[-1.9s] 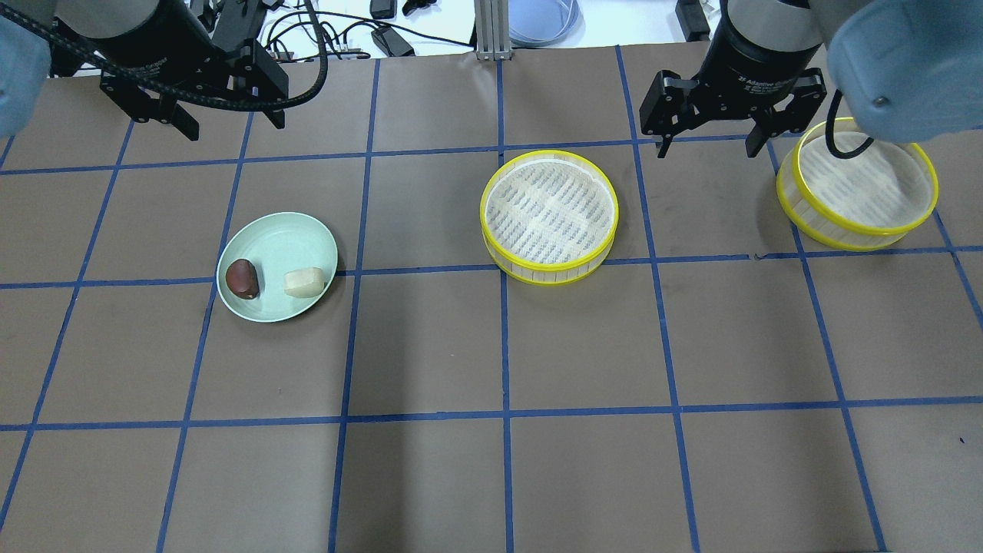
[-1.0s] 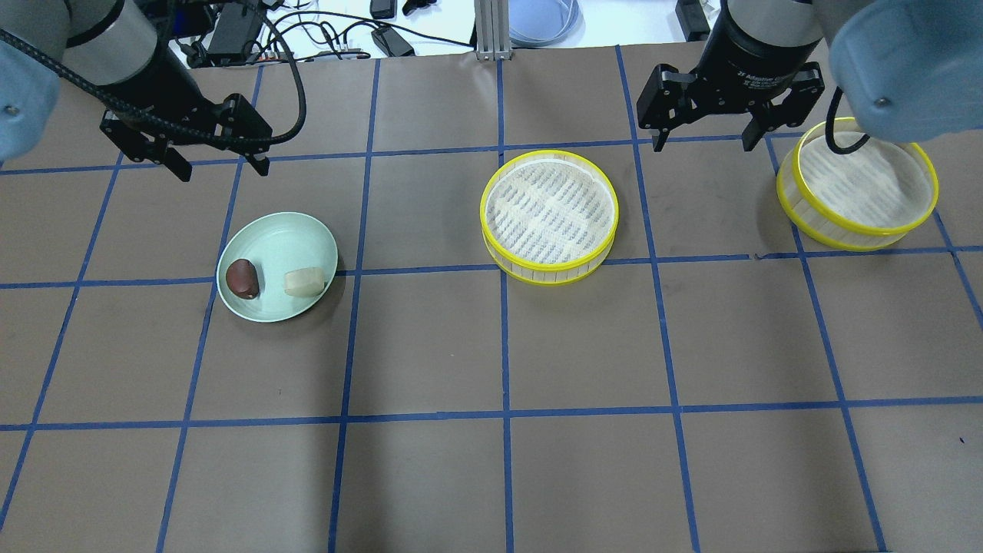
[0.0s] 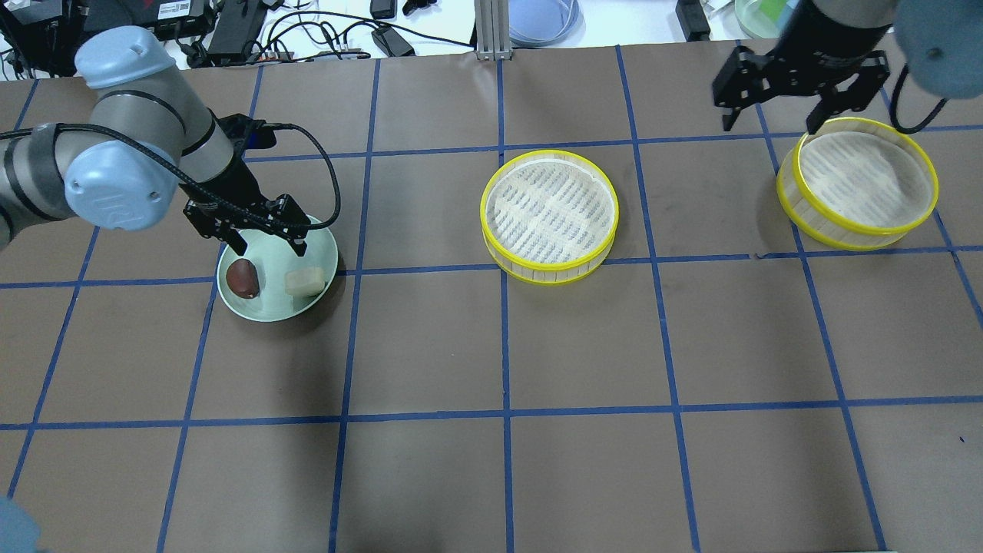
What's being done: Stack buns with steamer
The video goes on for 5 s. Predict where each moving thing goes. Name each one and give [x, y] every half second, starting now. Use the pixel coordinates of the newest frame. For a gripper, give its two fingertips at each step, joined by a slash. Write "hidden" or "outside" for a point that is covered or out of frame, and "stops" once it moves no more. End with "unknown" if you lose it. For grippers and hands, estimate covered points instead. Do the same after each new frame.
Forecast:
white bun: [304, 283] [304, 283] [304, 283] [304, 283] [300, 230] [393, 189] [485, 175] [500, 195] [507, 198] [507, 198] hidden
yellow-rimmed steamer tray: [857, 184] [857, 184] [857, 184] [857, 184] [857, 184] [856, 178] [857, 163] [838, 137] [765, 116] [704, 114] [651, 134]
robot's left gripper: [256, 259]/[309, 259] [267, 275]/[314, 272] [277, 285]/[318, 280] [290, 282]/[307, 280] [295, 222]/[305, 219] [387, 170]/[393, 167] [492, 183]/[498, 180] [511, 213]/[525, 205] [474, 199]/[521, 170] [352, 160]/[404, 139] [249, 170]/[304, 155]
robot's right gripper: [792, 114]/[868, 118] [924, 116]/outside [912, 150]/[974, 155] [897, 164]/[954, 168] [905, 173]/[936, 173] [916, 172]/[925, 172] [935, 158]/[940, 158] [922, 135]/[928, 135] [843, 115]/[849, 115] [735, 117]/[741, 117] [624, 148]/[629, 149]

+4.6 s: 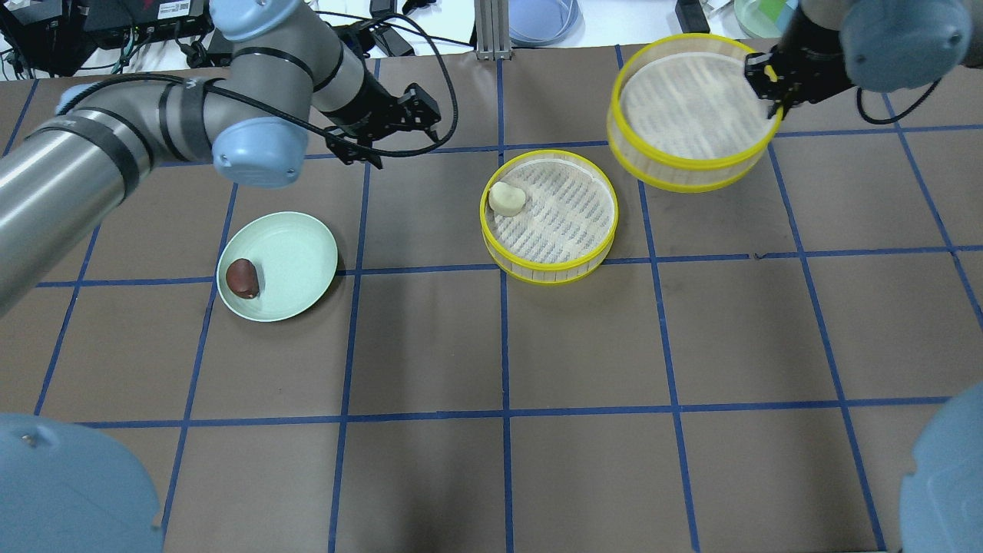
brown bun: [241, 278] [241, 278] [241, 278] [241, 278] [241, 278] [249, 279] [269, 252] [297, 216] [389, 198] [480, 181] [523, 175]
yellow-rimmed steamer tray: [694, 114] [643, 138] [591, 162] [552, 183] [553, 192] stops
robot's left gripper: [331, 161]/[384, 141] [236, 174]/[292, 160] [218, 211]/[273, 204] [226, 258]/[278, 253] [230, 277]/[280, 274] [244, 280]/[274, 278] [260, 253]/[270, 252] [328, 184]/[334, 183] [421, 155]/[428, 152] [503, 161]/[508, 157] [511, 177]/[532, 162]
robot's right gripper: [713, 120]/[719, 121] [617, 153]/[622, 154] [620, 182]/[625, 183] [622, 195]/[627, 196] [622, 201]/[627, 202] [621, 201]/[632, 203] [602, 181]/[660, 194] [633, 147]/[702, 161] [695, 131]/[783, 142] [679, 121]/[765, 135] [674, 112]/[759, 121]

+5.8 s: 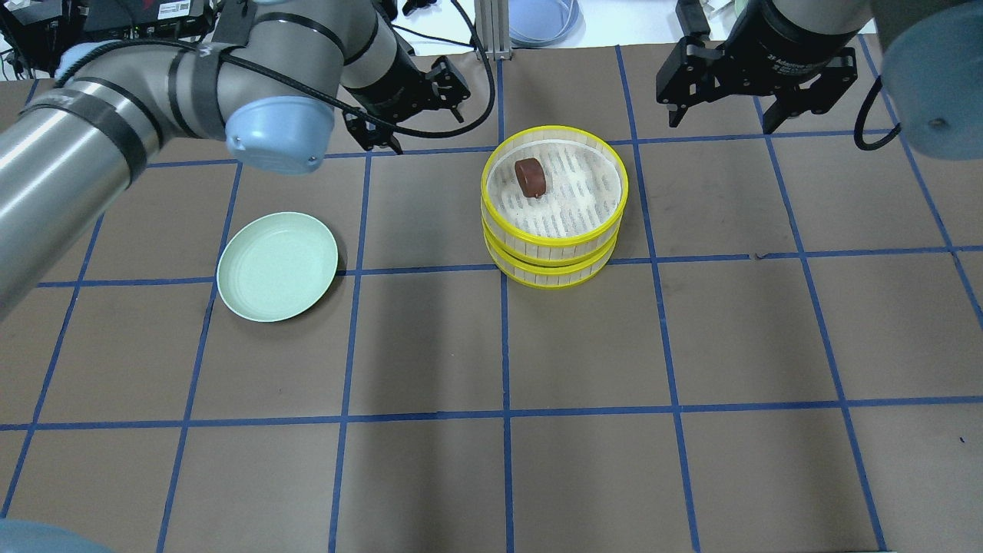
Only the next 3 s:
robot's left gripper: [408, 148]/[463, 119] [271, 134]/[340, 118] [170, 149]/[253, 139] [182, 164]/[266, 150] [183, 164]/[266, 149] [173, 161]/[254, 145] [165, 157]/[246, 140]

